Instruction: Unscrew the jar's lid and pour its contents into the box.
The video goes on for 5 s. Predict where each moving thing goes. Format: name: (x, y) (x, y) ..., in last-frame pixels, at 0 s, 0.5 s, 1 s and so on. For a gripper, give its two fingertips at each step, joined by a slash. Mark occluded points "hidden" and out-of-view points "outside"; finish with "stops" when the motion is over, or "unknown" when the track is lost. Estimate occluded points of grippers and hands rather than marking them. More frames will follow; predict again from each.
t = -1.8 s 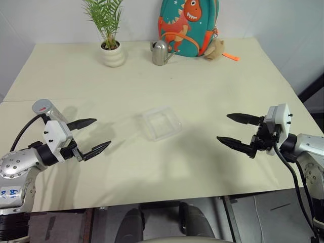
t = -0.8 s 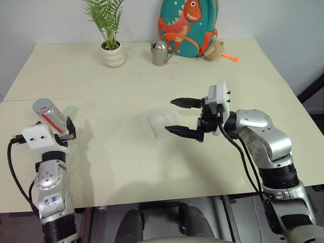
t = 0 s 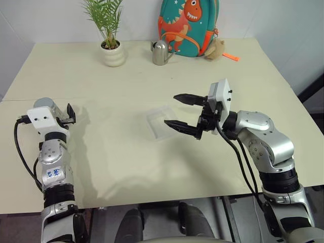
silver jar with red stripe: (53, 115) (86, 98) (122, 102) (143, 113) (146, 114) (150, 117) (155, 120) (147, 115) (145, 114) stops
grey lid with red arrow: (43, 106) (77, 86) (117, 88) (139, 99) (143, 100) (148, 104) (154, 107) (145, 102) (142, 100) stops
left gripper: (42, 108)/(69, 103) (78, 91)/(99, 91) (120, 94)/(134, 101) (142, 105)/(151, 117) (144, 107)/(155, 119) (154, 109)/(162, 123) (161, 112)/(167, 128) (153, 107)/(160, 122) (151, 105)/(158, 119) stops
right gripper: (173, 97)/(164, 121) (176, 92)/(165, 114) (160, 84)/(146, 106) (140, 84)/(127, 106) (135, 88)/(124, 106) (136, 93)/(132, 111) (136, 99)/(141, 120) (149, 83)/(150, 111) (155, 78)/(154, 106) (157, 76)/(156, 104) (159, 74)/(157, 101)

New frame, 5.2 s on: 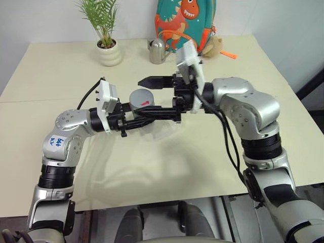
right gripper: (138, 84)/(133, 111) (140, 78)/(135, 105) (177, 73)/(173, 96) (148, 79)/(142, 104) (140, 80)/(134, 105) (149, 78)/(143, 103) (148, 80)/(142, 105) (156, 80)/(151, 103) (165, 80)/(159, 101) (167, 81)/(161, 102) (161, 79)/(157, 103)

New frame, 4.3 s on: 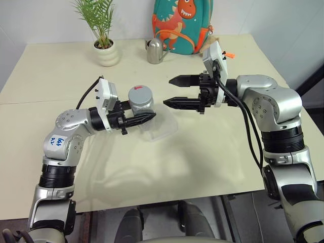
silver jar with red stripe: (144, 110) (144, 110) (144, 110) (144, 110) (144, 110) (144, 110) (139, 109) (135, 105) (136, 97) (138, 86) (146, 80)
grey lid with red arrow: (140, 96) (140, 96) (140, 96) (140, 97) (140, 97) (141, 94) (180, 96) (217, 108) (213, 121) (217, 123) (218, 123)
left gripper: (148, 101)/(156, 114) (148, 101)/(156, 114) (148, 102)/(156, 114) (148, 102)/(156, 114) (148, 102)/(156, 115) (149, 102)/(157, 115) (144, 101)/(152, 114) (140, 98)/(149, 109) (141, 91)/(150, 101) (142, 80)/(149, 91) (149, 81)/(155, 74)
right gripper: (169, 82)/(163, 102) (164, 80)/(159, 102) (158, 79)/(155, 103) (152, 77)/(149, 102) (142, 79)/(138, 104) (137, 81)/(133, 101) (179, 87)/(172, 99) (223, 100)/(209, 107) (231, 106)/(215, 117) (234, 102)/(219, 121) (233, 105)/(218, 123)

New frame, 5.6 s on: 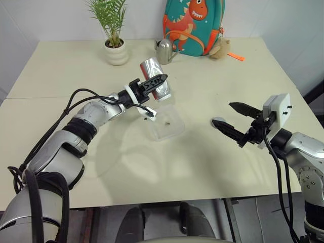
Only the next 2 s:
silver jar with red stripe: (156, 79) (155, 75) (106, 89) (63, 111) (60, 116)
small brown pill: (168, 124) (166, 133) stops
left gripper: (163, 79)/(168, 76) (162, 75)/(168, 71) (101, 83)/(114, 90) (53, 108)/(74, 106) (49, 114)/(77, 115)
right gripper: (229, 104)/(212, 120) (226, 103)/(210, 120) (213, 106)/(200, 126) (203, 110)/(194, 133) (200, 108)/(191, 132)

